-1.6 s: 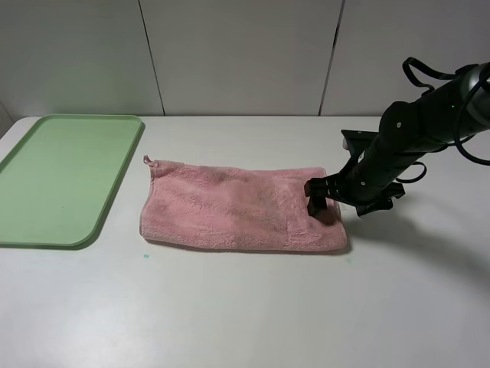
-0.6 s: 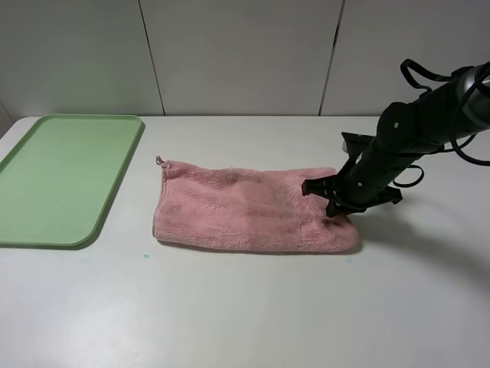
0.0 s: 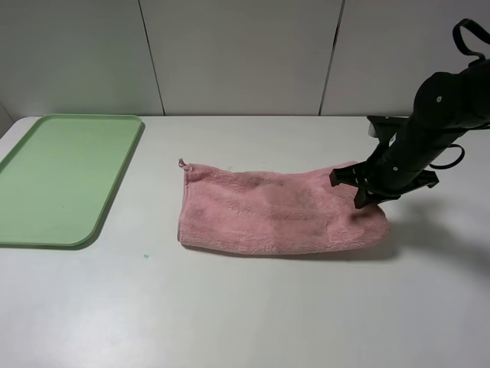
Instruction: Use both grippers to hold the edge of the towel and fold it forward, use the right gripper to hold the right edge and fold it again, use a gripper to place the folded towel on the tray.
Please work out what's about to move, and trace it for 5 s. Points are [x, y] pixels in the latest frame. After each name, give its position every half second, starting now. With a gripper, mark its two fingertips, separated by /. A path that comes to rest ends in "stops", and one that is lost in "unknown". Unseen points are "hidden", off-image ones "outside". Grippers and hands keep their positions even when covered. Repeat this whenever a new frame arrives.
pink towel: [281, 210] [321, 210] [348, 210] [335, 204] [315, 201] [299, 201] [292, 202] [288, 203] [282, 204] [278, 205] [276, 205]
right gripper: [358, 207]/[362, 205] [396, 202]/[400, 201] [422, 194]/[426, 193] [390, 173]/[395, 171] [345, 163]/[350, 161] [305, 164]/[310, 163] [280, 177]/[284, 176] [263, 189]/[268, 189] [250, 196]/[255, 195] [233, 199]/[258, 200] [219, 195]/[273, 199]

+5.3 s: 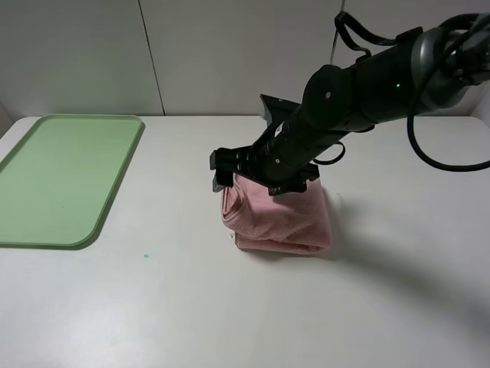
right gripper: [217, 190]/[272, 195] [218, 161]/[273, 164] [251, 155]/[275, 155] [312, 161]/[335, 163] [378, 169]/[406, 175] [438, 196]/[463, 203] outside outside outside outside outside

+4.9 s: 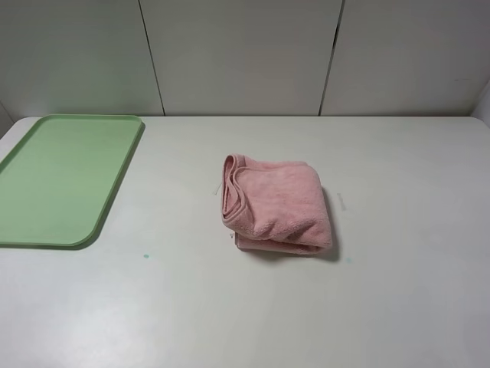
left gripper: outside outside outside outside outside outside outside [5, 188]/[0, 201] [70, 173]/[15, 185] [134, 181]/[73, 189] [196, 194]/[139, 198]

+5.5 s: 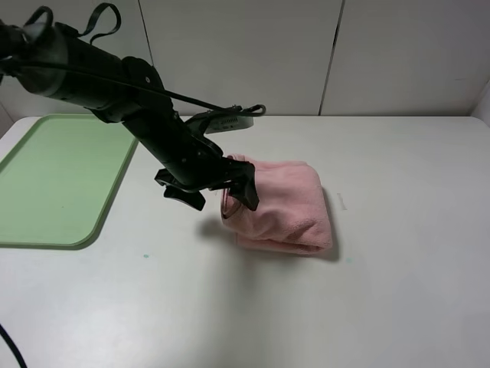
pink towel: [276, 205] [277, 206] [278, 206] [277, 207] [276, 207] [274, 207] [262, 201] [227, 185] [185, 169] [149, 153] [106, 142]
left gripper: [255, 207]/[202, 207] [266, 213]/[216, 212] [277, 219]/[229, 217] [269, 222]/[239, 220] [260, 223]/[247, 222] [257, 222]/[247, 222] [246, 211]/[236, 211] [215, 191]/[205, 192] [176, 172]/[167, 173] [139, 155]/[130, 156] [96, 144]/[87, 145]

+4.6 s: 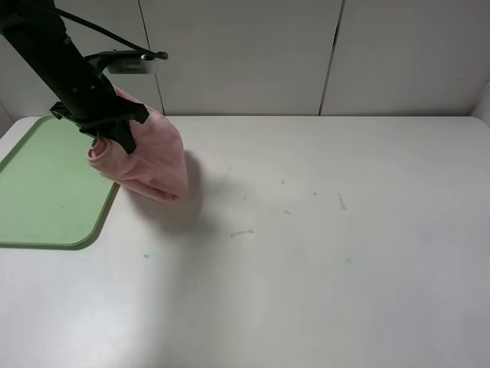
pink towel: [142, 149] [97, 140] [79, 136] [65, 153] [50, 170] [39, 185] [38, 188] [37, 191] stops
left gripper: [132, 152]/[122, 153] [88, 142]/[78, 143] [69, 142]/[60, 143] [51, 162]/[42, 162] [33, 181]/[24, 182] [20, 198]/[9, 198] [28, 200]/[5, 200] [36, 202]/[2, 203] [41, 204]/[0, 204] outside outside

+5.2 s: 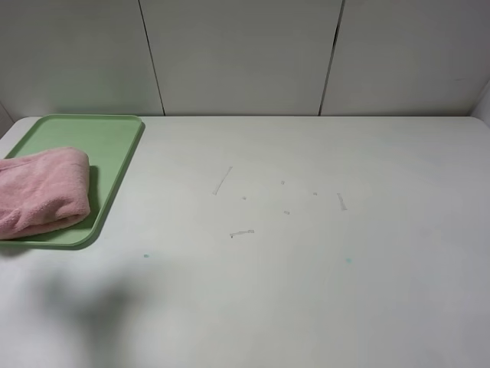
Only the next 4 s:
left gripper: outside [15, 177]/[0, 186] [28, 199]/[0, 210] outside outside outside outside outside outside

